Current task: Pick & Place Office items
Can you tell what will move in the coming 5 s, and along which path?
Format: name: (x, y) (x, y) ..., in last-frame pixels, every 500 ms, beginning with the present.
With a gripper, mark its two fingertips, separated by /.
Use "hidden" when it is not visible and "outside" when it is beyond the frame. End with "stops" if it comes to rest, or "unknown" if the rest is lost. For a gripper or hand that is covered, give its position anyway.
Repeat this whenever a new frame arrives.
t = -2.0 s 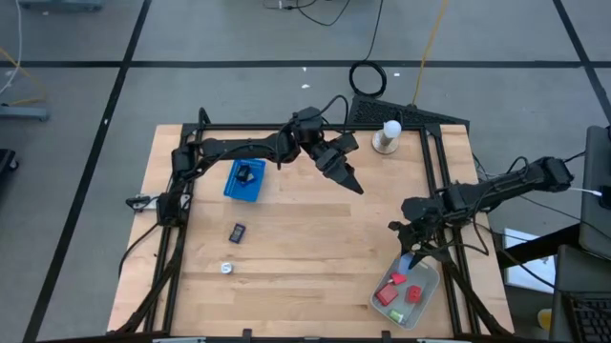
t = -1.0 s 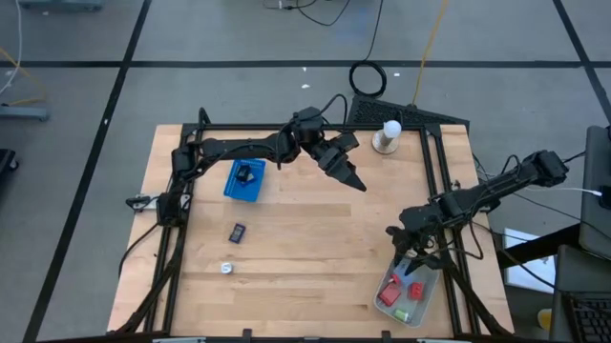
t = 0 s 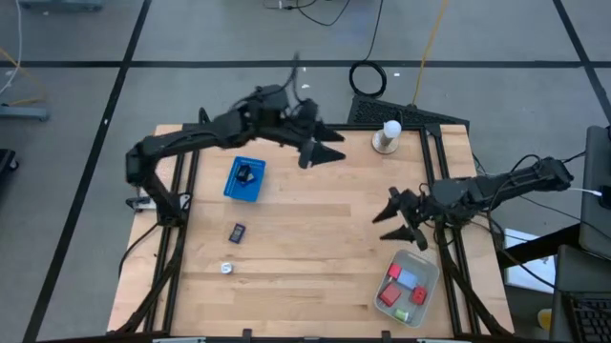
robot's left gripper: (344, 141)/(345, 158) (285, 130)/(294, 153) (227, 163)/(245, 180) (220, 183)/(243, 195) (216, 202)/(240, 215) (206, 207)/(229, 221) (210, 215)/(232, 226) (214, 220)/(236, 229) (216, 222)/(238, 230) stops
robot's right gripper: (380, 238)/(373, 223) (368, 183)/(369, 169) (363, 156)/(367, 144) (361, 153)/(366, 141) (360, 156)/(365, 144) stops

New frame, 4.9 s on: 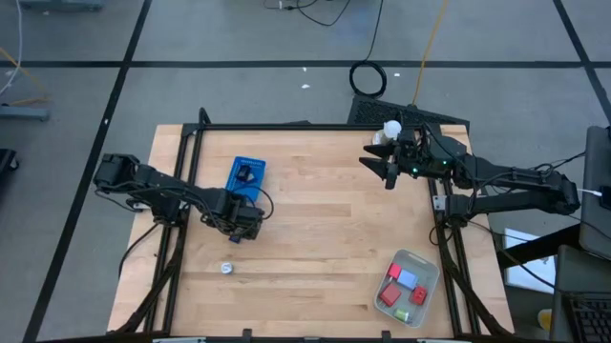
small dark box: (237, 232) (237, 232) (237, 232) (237, 232) (237, 232) (238, 233) (240, 234) hidden (282, 210) (272, 178) (267, 166)
robot's left gripper: (220, 225)/(242, 233) (220, 225)/(242, 233) (219, 225)/(241, 233) (224, 229)/(245, 239) (230, 233)/(251, 242) (235, 235)/(249, 241) (239, 236)/(246, 239) (259, 232)/(266, 235) (260, 199)/(268, 203) (247, 171)/(255, 175) (244, 163)/(252, 167)

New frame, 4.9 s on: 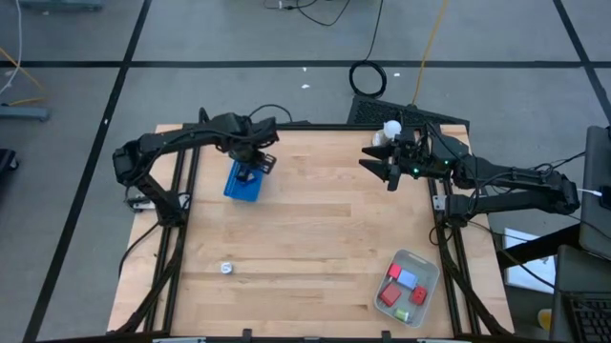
small dark box: (268, 164) (263, 176) (261, 179) (256, 184) (250, 191) stops
robot's left gripper: (243, 161)/(251, 164) (236, 175)/(244, 178) (236, 177)/(243, 181) (232, 176)/(247, 184) (225, 175)/(244, 186) (239, 156)/(260, 167) (257, 178)/(273, 195) (283, 197)/(292, 221) (275, 229)/(278, 256) (231, 231)/(239, 251) (215, 224)/(223, 247)

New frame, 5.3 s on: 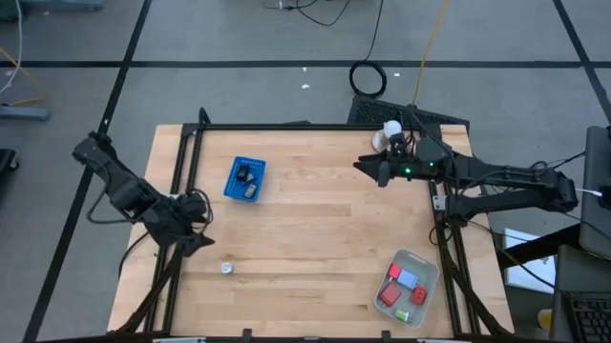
robot's left gripper: (208, 222)/(215, 242) (207, 237)/(214, 260) (222, 254)/(227, 277) (221, 256)/(224, 280) (225, 250)/(230, 274) (219, 247)/(225, 269) (226, 251)/(232, 274) (229, 259)/(234, 281) (228, 262)/(233, 282) (225, 262)/(232, 282) (221, 260)/(227, 279)

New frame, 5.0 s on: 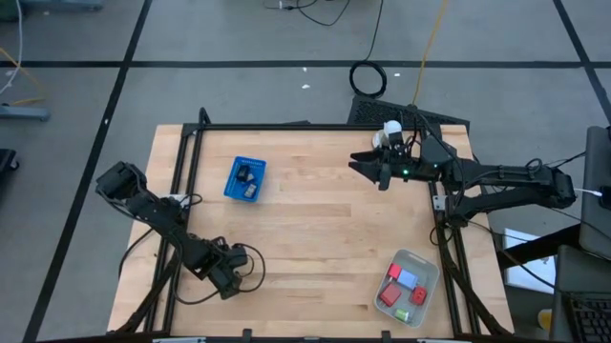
small purple and white item: hidden hidden hidden hidden hidden hidden hidden (261, 246) (286, 213) (305, 176) (312, 155)
robot's left gripper: (221, 260)/(227, 279) (216, 257)/(223, 277) (218, 256)/(226, 276) (223, 261)/(230, 280) (224, 265)/(229, 280) (228, 271)/(231, 279) (236, 269)/(238, 276) (259, 246)/(262, 254) (284, 215)/(290, 219) (304, 179)/(308, 178) (313, 156)/(315, 152)

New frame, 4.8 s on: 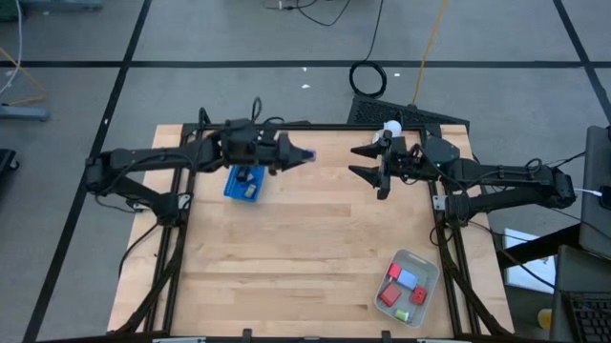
small purple and white item: (309, 155) (315, 155) (321, 155) (324, 152) (331, 157) (336, 163) stops
robot's left gripper: (309, 160)/(312, 156) (324, 157)/(326, 153) (326, 159)/(327, 154) (327, 157)/(327, 151) (334, 162)/(334, 156) (341, 169)/(341, 162) (340, 170)/(340, 164) (340, 171)/(340, 165) (340, 170)/(341, 164) (341, 168)/(341, 162) (340, 165)/(340, 159)
robot's right gripper: (350, 165)/(351, 150) (344, 167)/(347, 152) (343, 164)/(346, 149) (345, 173)/(345, 154) (344, 173)/(345, 151) (341, 173)/(343, 150) (334, 173)/(335, 152) (335, 171)/(336, 150) (335, 169)/(336, 152) stops

